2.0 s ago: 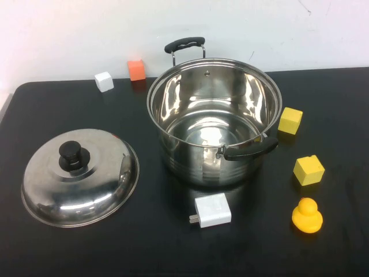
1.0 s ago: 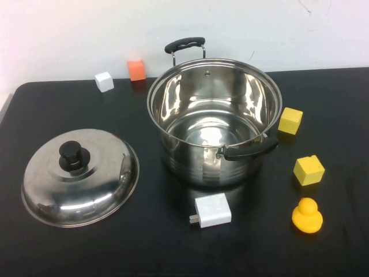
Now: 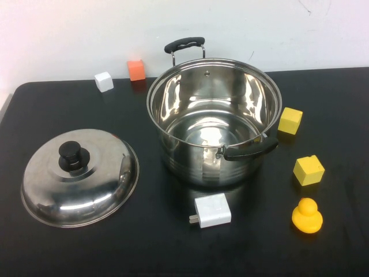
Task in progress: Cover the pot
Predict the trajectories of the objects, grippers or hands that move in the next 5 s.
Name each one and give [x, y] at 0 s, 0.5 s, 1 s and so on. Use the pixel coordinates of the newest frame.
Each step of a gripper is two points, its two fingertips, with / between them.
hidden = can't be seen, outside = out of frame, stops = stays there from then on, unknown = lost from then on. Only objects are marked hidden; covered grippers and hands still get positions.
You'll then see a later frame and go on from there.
steel pot lid with black knob: [80, 178] [80, 178] [80, 178] [80, 178] [80, 178] [80, 178] [122, 98] [174, 69] [215, 94] [219, 93] [218, 97]
black robot gripper: outside outside outside [37, 112]/[46, 155] [56, 130]/[65, 161] [75, 148]/[84, 167] [118, 58]/[128, 79] [175, 25]/[185, 45] [222, 54]/[231, 72] [225, 54]/[234, 71] [226, 60]/[234, 77]

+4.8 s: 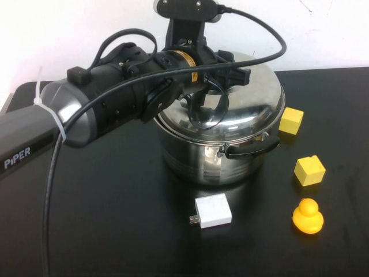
black robot gripper: [227, 59]/[235, 76] [225, 61]/[233, 78] [229, 61]/[237, 82] [221, 25]/[234, 48] outside outside outside outside outside outside outside

